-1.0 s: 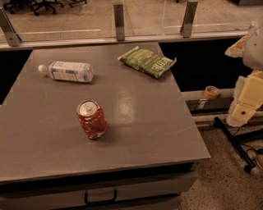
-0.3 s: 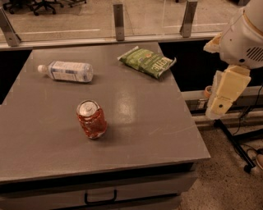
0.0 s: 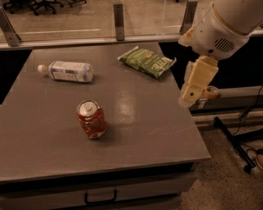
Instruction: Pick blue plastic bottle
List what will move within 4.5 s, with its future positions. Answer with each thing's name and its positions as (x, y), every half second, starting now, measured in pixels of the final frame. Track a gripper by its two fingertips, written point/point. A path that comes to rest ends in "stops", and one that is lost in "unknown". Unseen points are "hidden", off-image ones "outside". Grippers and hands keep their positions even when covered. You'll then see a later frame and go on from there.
clear plastic bottle with blue and white label: (67, 71) (67, 71) (67, 71) (67, 71) (67, 71) (67, 71) (67, 71) (66, 72) (65, 73) (71, 59)
robot gripper: (185, 104)/(180, 42) (156, 93)/(158, 38) (143, 85)/(151, 33) (134, 83)/(144, 35) (114, 83)/(127, 41) (98, 83)/(111, 47) (86, 84)/(99, 52) (78, 84)/(89, 58) (75, 83)/(82, 66) (84, 71)/(90, 53)

